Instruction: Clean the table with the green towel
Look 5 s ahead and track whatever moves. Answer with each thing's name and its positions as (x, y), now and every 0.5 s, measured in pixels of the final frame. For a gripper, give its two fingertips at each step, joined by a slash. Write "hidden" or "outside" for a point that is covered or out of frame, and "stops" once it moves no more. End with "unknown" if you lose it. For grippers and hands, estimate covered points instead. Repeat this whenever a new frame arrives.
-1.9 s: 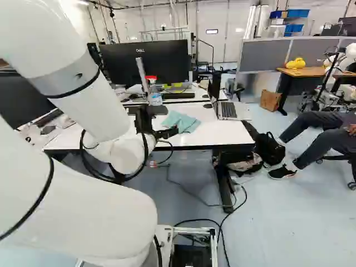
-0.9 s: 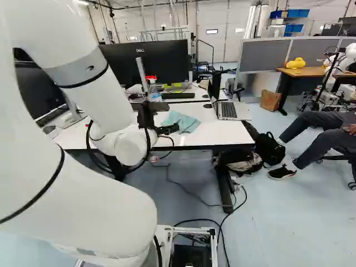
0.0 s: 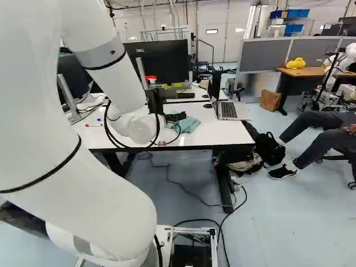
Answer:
green towel: (181, 122) (181, 122) (181, 122) (181, 122) (181, 122) (180, 122) (180, 122) (179, 120) (178, 118) (172, 111) (164, 107)
robot's right gripper: (162, 114)/(185, 114) (169, 115)/(191, 116) (172, 115)/(193, 116) (172, 119)/(192, 120) (174, 122)/(193, 123) (174, 121)/(194, 123) (182, 122)/(187, 123) (183, 121)/(186, 121) (181, 115)/(185, 115) (174, 109)/(177, 109) (165, 104)/(169, 104)

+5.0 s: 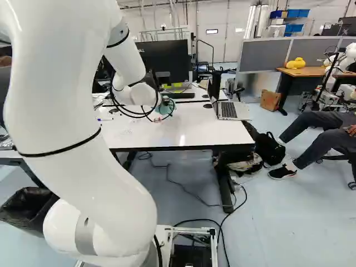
green towel: (164, 107) (155, 107) (148, 106) (145, 106) (143, 108) (141, 113) (139, 116) stops
robot's right gripper: (165, 104)/(169, 104) (158, 105)/(161, 104) (150, 103)/(153, 103) (146, 102)/(150, 101) (146, 104)/(149, 104) (141, 108)/(144, 108) (139, 113)/(142, 112) (139, 113)/(142, 113) (140, 116)/(143, 115) stops

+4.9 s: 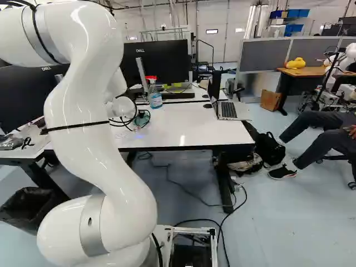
green towel: (139, 119) (139, 119) (135, 119) (131, 120) (131, 122) (135, 124) (139, 121) (137, 119) (132, 120) (132, 122) (136, 122)
robot's right gripper: (140, 118)/(143, 118) (140, 118)/(143, 118) (139, 117)/(143, 117) (133, 118)/(136, 117) (131, 121)/(134, 120) (136, 122)/(139, 122) (141, 120)/(145, 119) (139, 118)/(142, 117) (132, 119)/(135, 118) (131, 122)/(134, 121) (138, 122)/(141, 121)

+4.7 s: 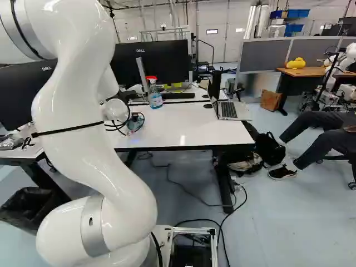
green towel: (133, 123) (138, 122) (143, 120) (141, 117) (135, 117) (131, 120) (134, 122) (133, 120) (133, 119) (136, 118) (142, 117)
robot's right gripper: (134, 122)/(137, 121) (141, 121)/(144, 120) (145, 118)/(148, 117) (142, 115)/(145, 115) (136, 116)/(139, 115) (132, 119)/(135, 119) (135, 120)/(138, 120) (134, 118)/(138, 117) (134, 117)/(137, 116) (136, 115)/(140, 114) (143, 116)/(146, 115)

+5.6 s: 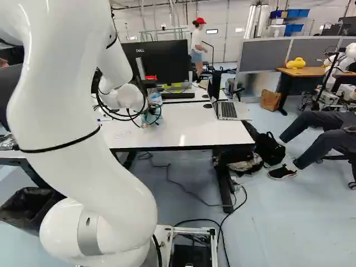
green towel: (150, 116) (150, 116) (145, 115) (137, 115) (130, 117) (126, 122) (126, 127) (127, 130) stops
robot's right gripper: (152, 115)/(155, 114) (151, 115)/(155, 114) (146, 113)/(149, 112) (138, 112)/(141, 112) (130, 113)/(133, 112) (126, 118)/(130, 118) (126, 124)/(130, 123) (126, 128)/(130, 127) stops

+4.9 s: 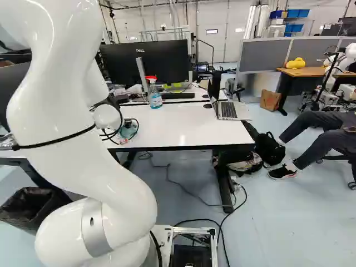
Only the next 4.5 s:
green towel: (127, 131) (121, 131) (117, 135) (121, 138) (128, 138) (132, 134) (126, 132) (121, 137) (123, 139) (129, 139)
robot's right gripper: (126, 128)/(130, 127) (119, 128)/(123, 128) (115, 133)/(119, 132) (118, 136)/(122, 135) (126, 136)/(130, 135) (130, 132)/(134, 131) (124, 130)/(128, 129) (118, 134)/(122, 133) (119, 137)/(123, 136) (128, 137)/(132, 136)

